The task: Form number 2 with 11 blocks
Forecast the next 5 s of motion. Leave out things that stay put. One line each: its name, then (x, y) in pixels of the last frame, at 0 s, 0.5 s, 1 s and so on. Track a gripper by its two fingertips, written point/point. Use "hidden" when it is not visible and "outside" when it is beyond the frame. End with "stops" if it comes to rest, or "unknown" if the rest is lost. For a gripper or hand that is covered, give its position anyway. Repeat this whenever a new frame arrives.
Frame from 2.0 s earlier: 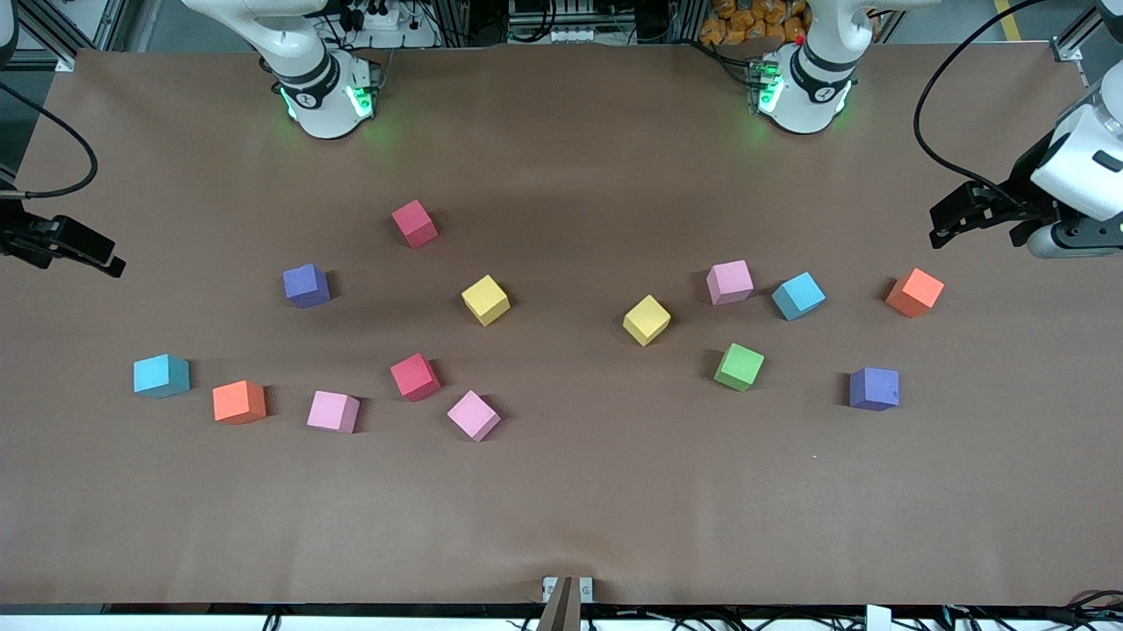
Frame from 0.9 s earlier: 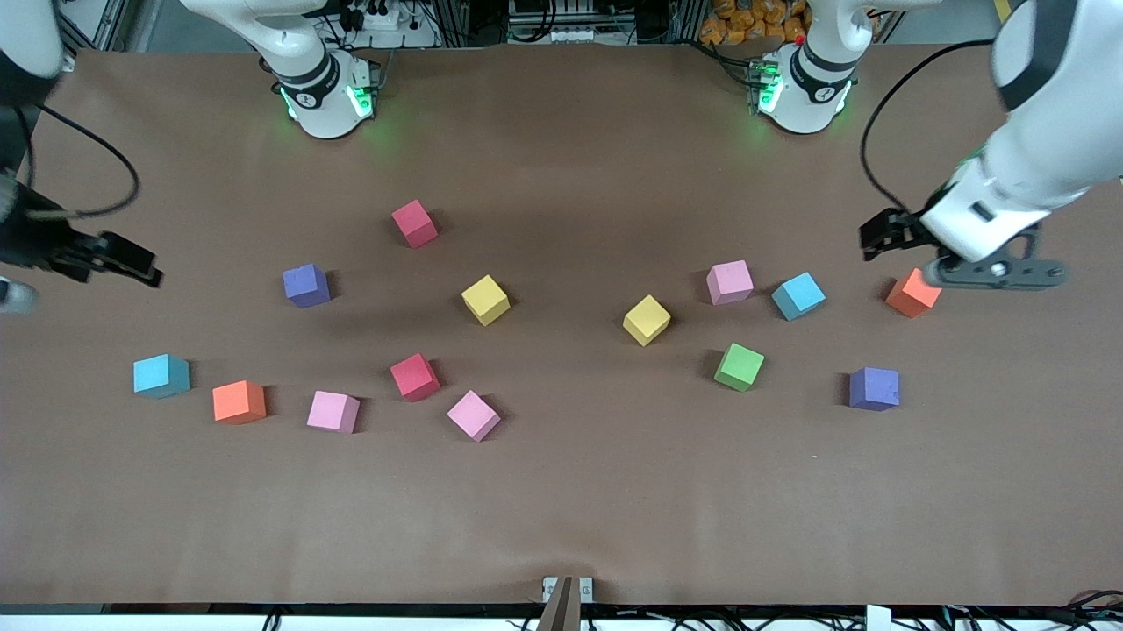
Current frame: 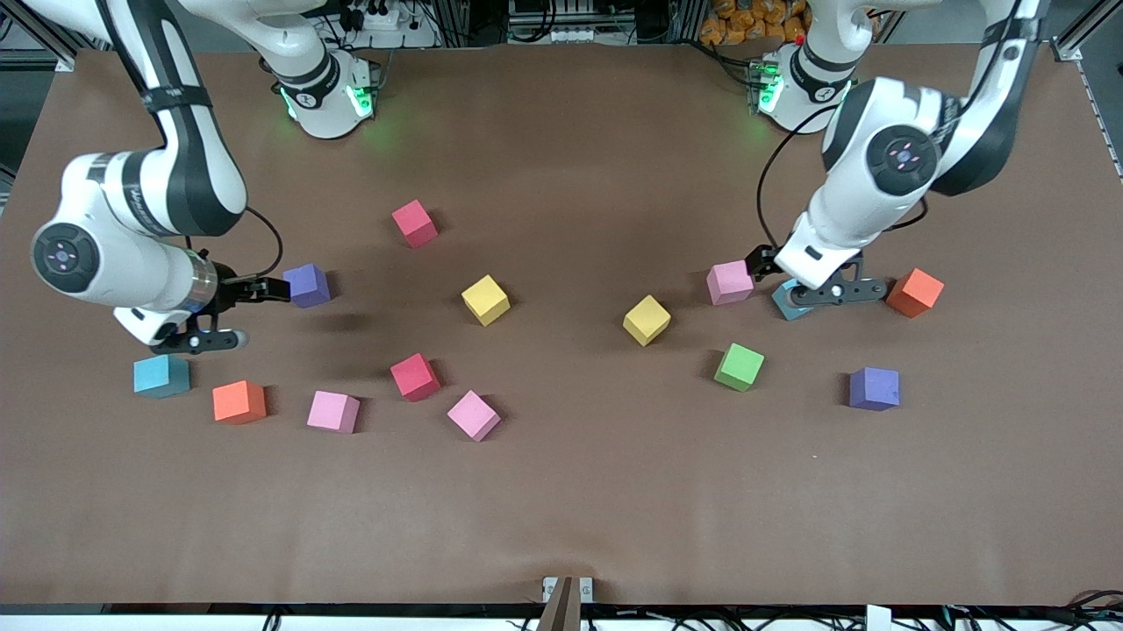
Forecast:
pink block: (730, 282) (730, 282) (730, 282) (730, 282) (730, 282) (728, 282) (712, 275) (691, 265) hidden hidden hidden
robot's left gripper: (759, 278)/(812, 273) (727, 286)/(776, 280) (721, 288)/(767, 281) (718, 289)/(762, 283) (715, 290)/(759, 283) (715, 293)/(744, 288) (697, 288)/(727, 284) (655, 265)/(685, 264) (604, 230)/(634, 233) (555, 188)/(584, 192) (546, 177)/(573, 179)
robot's right gripper: (235, 301)/(286, 297) (253, 306)/(299, 297) (263, 305)/(308, 297) (271, 294)/(314, 285) (277, 288)/(320, 279) (284, 290)/(326, 280) (290, 288)/(328, 278) (293, 288)/(319, 280) (279, 296)/(306, 288) (274, 300)/(305, 289) (297, 294)/(328, 280)

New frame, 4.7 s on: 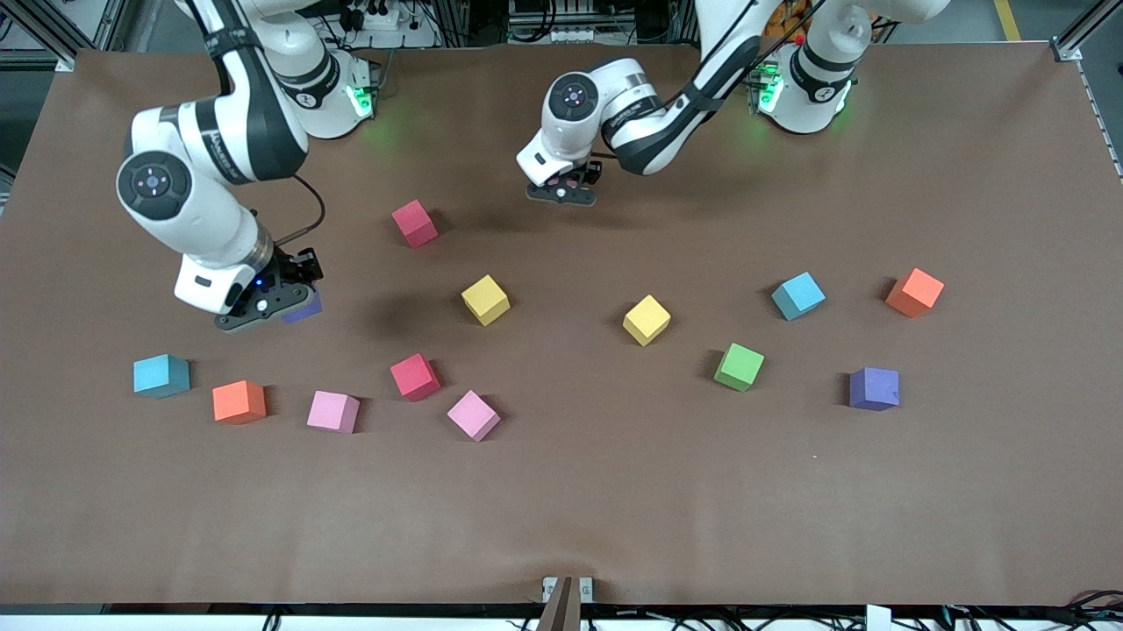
purple block: (300, 305) (308, 287) (316, 269) (325, 254) (335, 245) (377, 224) (443, 186) (482, 175) (508, 171) (522, 173) (527, 172)
robot's left gripper: (546, 179)/(575, 183) (547, 178)/(575, 180) (553, 180)/(580, 180) (546, 179)/(587, 179) (545, 194)/(587, 195) (577, 251)/(621, 247) (620, 298)/(664, 284) (627, 318)/(669, 299) (633, 325)/(673, 302) stops
robot's right gripper: (280, 300)/(311, 288) (302, 288)/(333, 273) (297, 265)/(327, 251) (308, 254)/(337, 238) (316, 245)/(344, 228) (353, 228)/(378, 208) (427, 192)/(444, 169) (471, 181)/(481, 159) (512, 183)/(515, 162) (520, 186)/(521, 165) (527, 184)/(529, 163)

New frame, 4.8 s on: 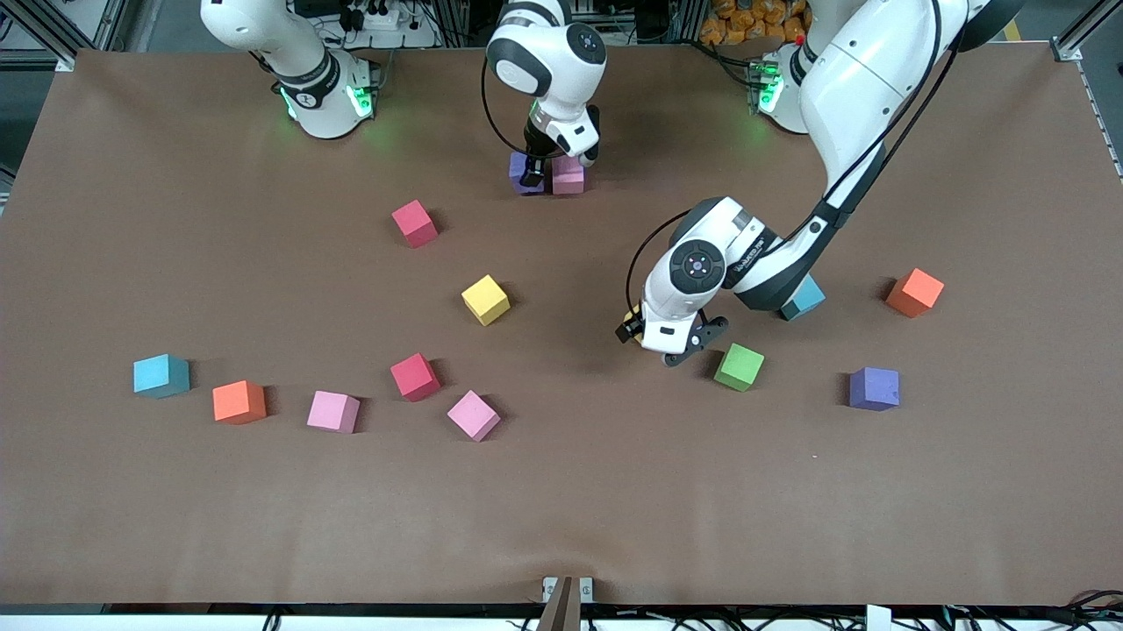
yellow block: (646, 319) (644, 322) (643, 325) (640, 324) (636, 315) (630, 304) (628, 293) (627, 280) (613, 256) (608, 243) (596, 222)
robot's left gripper: (630, 333)/(666, 307) (632, 335)/(663, 312) (635, 334)/(657, 317) (632, 335)/(652, 316) (631, 326)/(649, 304) (626, 313)/(641, 289) (625, 304)/(638, 280) (624, 292)/(635, 268) (611, 267)/(619, 241) (608, 252)/(615, 226) (593, 231)/(602, 206)
robot's right gripper: (524, 184)/(526, 163) (528, 186)/(530, 165) (527, 186)/(530, 165) (530, 187)/(534, 165) (533, 186)/(537, 161) (535, 189)/(541, 155) (537, 185)/(543, 151) (521, 179)/(530, 143) (445, 197)/(471, 159) (339, 276)/(386, 245) (287, 354)/(341, 348)

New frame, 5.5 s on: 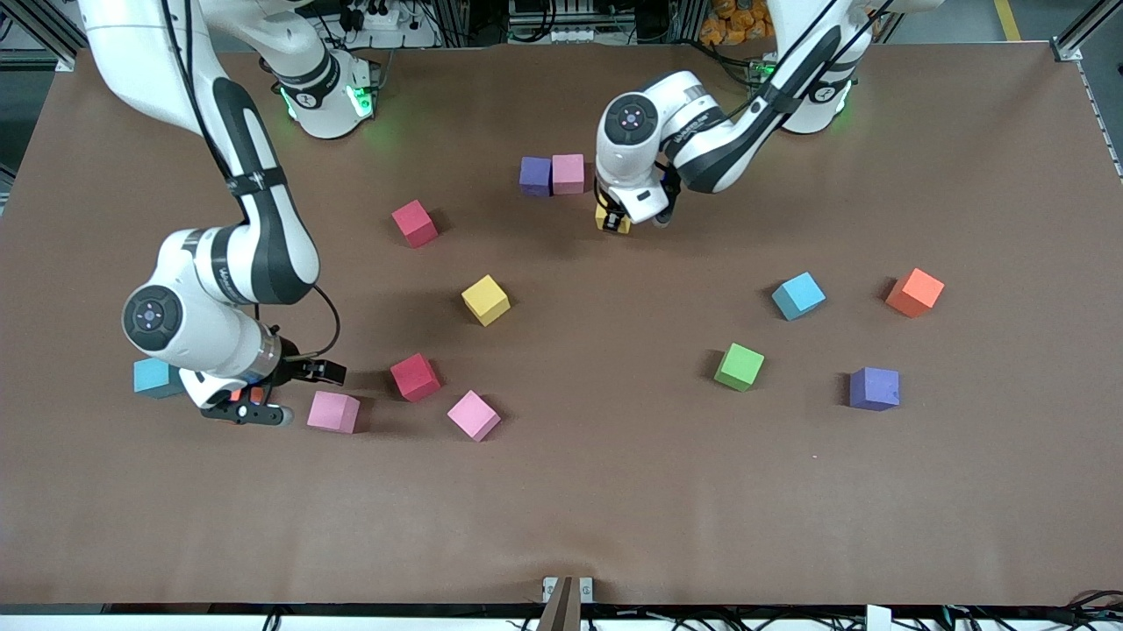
yellow block: (612, 214) (616, 198) (624, 190) (611, 177) (606, 174) stops
pink block: (333, 412) (333, 412) (333, 412) (333, 412) (332, 412) (330, 413) (327, 409) (317, 393) (308, 376) (320, 342) (347, 309)
robot's left gripper: (613, 224)/(620, 198) (618, 210)/(622, 183) (626, 205)/(628, 179) (610, 192)/(613, 167) (606, 186)/(610, 161) stops
robot's right gripper: (292, 376)/(340, 381) (304, 385)/(350, 389) (302, 395)/(348, 400) (304, 403)/(350, 408) (312, 406)/(352, 410) (319, 408)/(350, 412) (318, 414)/(346, 418) (297, 403)/(327, 407) (298, 374)/(327, 378) (311, 335)/(342, 337) (337, 300)/(369, 298)

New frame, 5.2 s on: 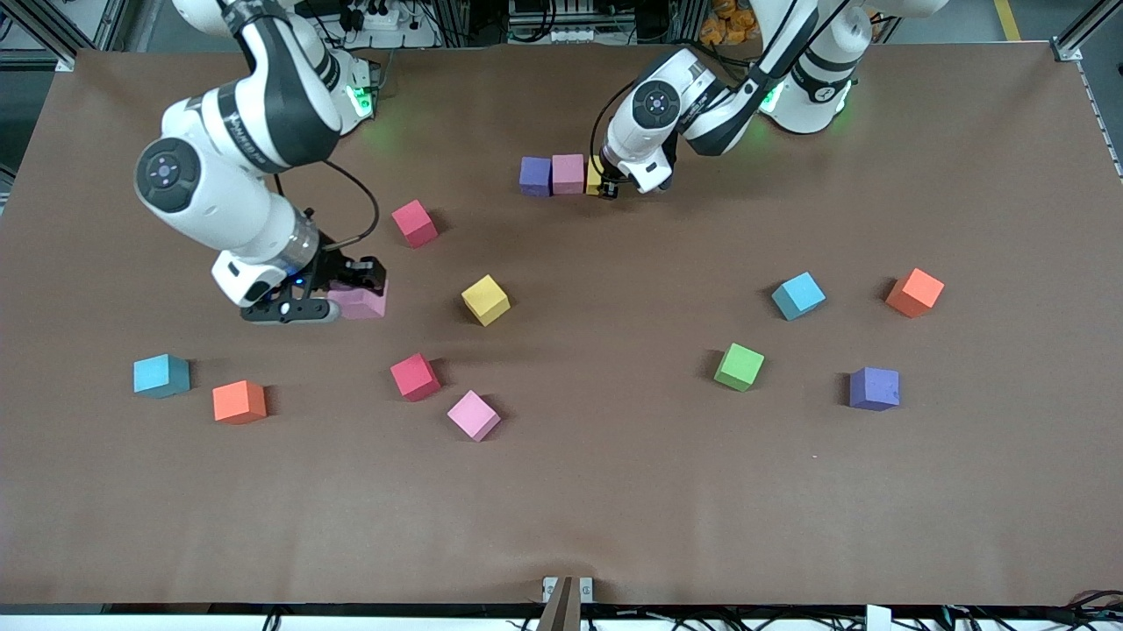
pink block: (358, 300) (379, 284) (385, 277) (397, 269) (411, 262) (418, 259) (440, 256) (490, 251) (557, 240) (581, 229) (594, 218)
robot's left gripper: (602, 189)/(605, 164) (600, 190)/(603, 165) (599, 192)/(603, 163) (598, 197)/(603, 157) (598, 195)/(608, 155) (596, 216)/(611, 175) (639, 275)/(667, 238) (674, 310)/(717, 288) (707, 334)/(756, 332) (711, 342)/(760, 351) (724, 359)/(771, 378)
robot's right gripper: (350, 291)/(382, 290) (382, 271)/(413, 273) (374, 267)/(404, 275) (389, 258)/(419, 266) (407, 249)/(438, 255) (412, 247)/(443, 253) (423, 245)/(455, 250) (480, 242)/(512, 241) (542, 234)/(572, 233) (571, 222)/(599, 223) (578, 215)/(604, 215)

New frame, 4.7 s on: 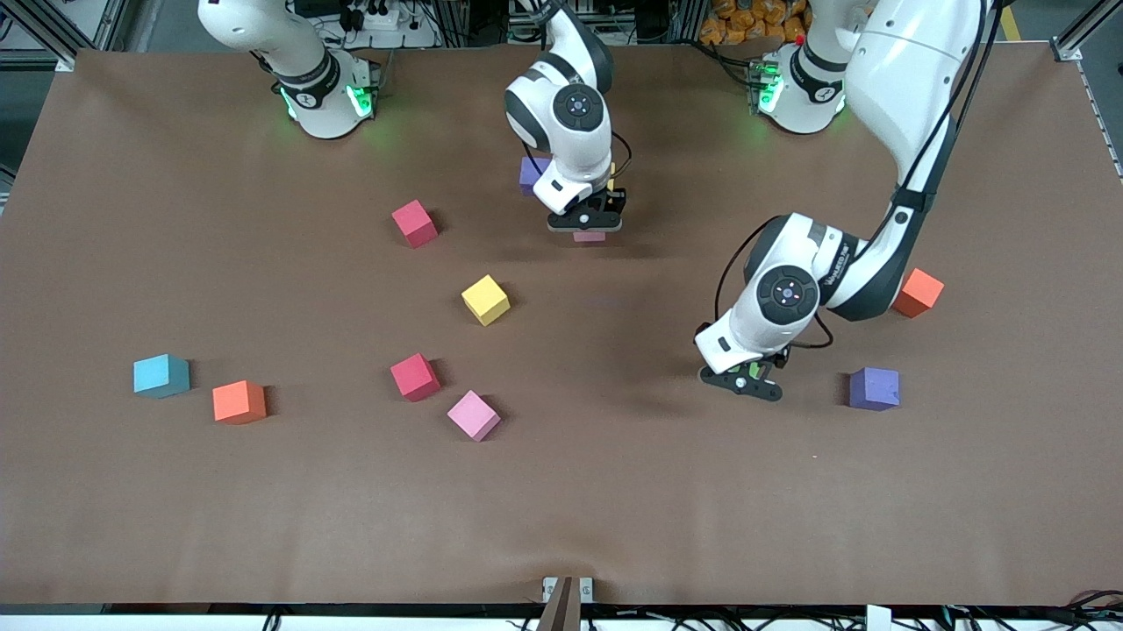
pink block: (590, 224) (597, 213) (602, 206) stops
robot's left gripper: (710, 349)/(758, 362) (724, 361)/(769, 381) (720, 361)/(765, 380) (725, 365)/(753, 377) (724, 367)/(750, 377) (721, 357)/(748, 367) (720, 349)/(748, 359) (704, 332)/(732, 340) (692, 323)/(720, 330) (681, 317)/(710, 324) (667, 307)/(694, 312)
robot's right gripper: (576, 219)/(603, 219) (583, 209)/(609, 208) (588, 203)/(614, 201) (588, 201)/(613, 200) (586, 201)/(612, 200) (578, 198)/(618, 198) (578, 199)/(619, 199) (574, 198)/(617, 198) (548, 203)/(594, 203) (470, 248)/(518, 255) (400, 298)/(444, 315)

